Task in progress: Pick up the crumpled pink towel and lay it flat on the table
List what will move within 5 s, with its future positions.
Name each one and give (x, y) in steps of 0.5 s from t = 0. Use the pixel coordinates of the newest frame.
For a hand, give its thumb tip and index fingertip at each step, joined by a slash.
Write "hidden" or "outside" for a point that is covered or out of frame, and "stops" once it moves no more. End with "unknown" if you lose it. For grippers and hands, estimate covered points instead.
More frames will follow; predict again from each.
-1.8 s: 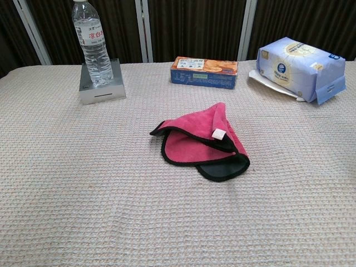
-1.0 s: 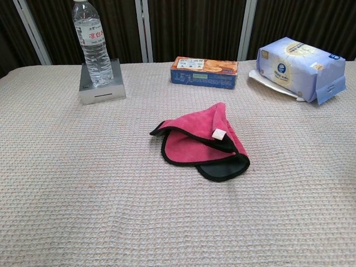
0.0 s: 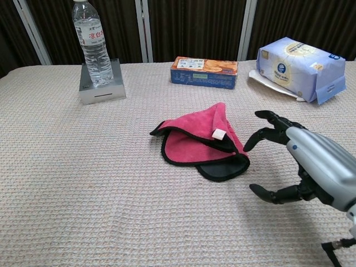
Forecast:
right robot hand: (251, 186)/(245, 150) (240, 177)/(236, 144) (232, 168)/(230, 136) (236, 155)/(237, 124) (239, 161)/(238, 130) (240, 162)/(239, 133) (250, 150)/(247, 127) (252, 154)/(248, 132) (254, 156)/(249, 141) (256, 155)/(253, 149) (254, 155)/(253, 150)

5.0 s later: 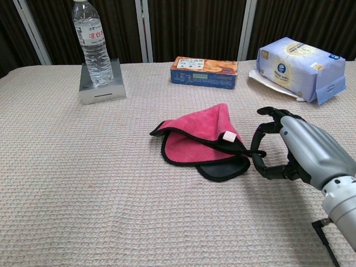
pink towel: (205, 142) (204, 138) (201, 129) (197, 114) (193, 102) (192, 97) (192, 96) (193, 96) (195, 96) (197, 95) (196, 87)
left robot hand: outside outside outside outside outside (58, 92)/(66, 45) (94, 97)/(101, 66) (128, 102)/(134, 88) (144, 108)/(148, 98) (152, 106)/(154, 94) (150, 78)/(154, 67)
right robot hand: (254, 155)/(253, 150) (244, 111)/(243, 106) (229, 62)/(228, 57) (205, 11)/(206, 8) (188, 1)/(189, 0) (186, 0)/(187, 0) (188, 0)/(188, 0) (191, 0)/(191, 0) (195, 0)/(196, 0) (203, 0)/(203, 0) (216, 0)/(216, 0)

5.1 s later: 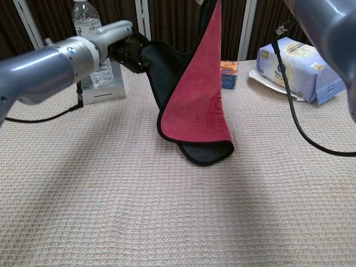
pink towel: (192, 81) (182, 49) (205, 47) (221, 45) (230, 52) (230, 82) (225, 105) (222, 124) (219, 138) (216, 143) (211, 149)
left robot hand: (149, 64)/(153, 53) (143, 13)/(146, 3) (154, 0)/(156, 0) (179, 0)/(182, 0) (195, 11)/(198, 2) (179, 62)/(183, 49) (148, 105)/(155, 92) (141, 129)/(149, 115) (138, 143)/(148, 128) (133, 151)/(144, 135) (125, 159)/(131, 144)
right robot hand: (221, 0)/(222, 0) (246, 0)/(247, 0) (271, 0)/(272, 0) (278, 0)/(279, 0) (284, 0)/(284, 0) (305, 19)/(305, 13) (322, 61)/(321, 55) (328, 93)/(327, 88) (325, 120)/(324, 115) (328, 126)/(327, 121) (336, 135)/(335, 130)

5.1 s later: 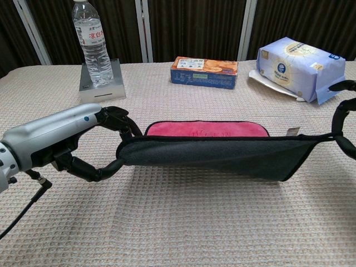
pink towel: (210, 150) (205, 161) (199, 185) (199, 185) (199, 185) (199, 185) (199, 185) (200, 186) (202, 187) (206, 189) (208, 190)
left robot hand: (123, 161)/(128, 146) (116, 184)/(123, 170) (91, 250)/(126, 199) (71, 235)/(114, 169) (3, 175)/(43, 101) (0, 145)/(20, 77) (0, 147)/(22, 79) (0, 153)/(24, 84) stops
right robot hand: (338, 137)/(337, 132) (335, 161)/(332, 156) (350, 186)/(355, 159) (355, 197)/(355, 167) (336, 229)/(319, 195) (300, 248)/(278, 213) (301, 237)/(259, 210) (309, 247)/(262, 228) (322, 254)/(271, 237) (336, 257)/(282, 239) (344, 254)/(289, 237)

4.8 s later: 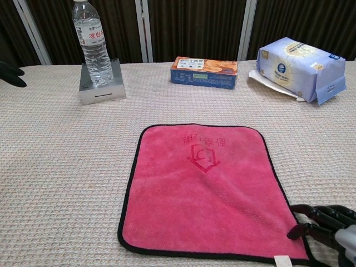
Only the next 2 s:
right robot hand: (342, 254)/(288, 237) (346, 255)/(291, 236) (331, 255)/(289, 189) outside outside

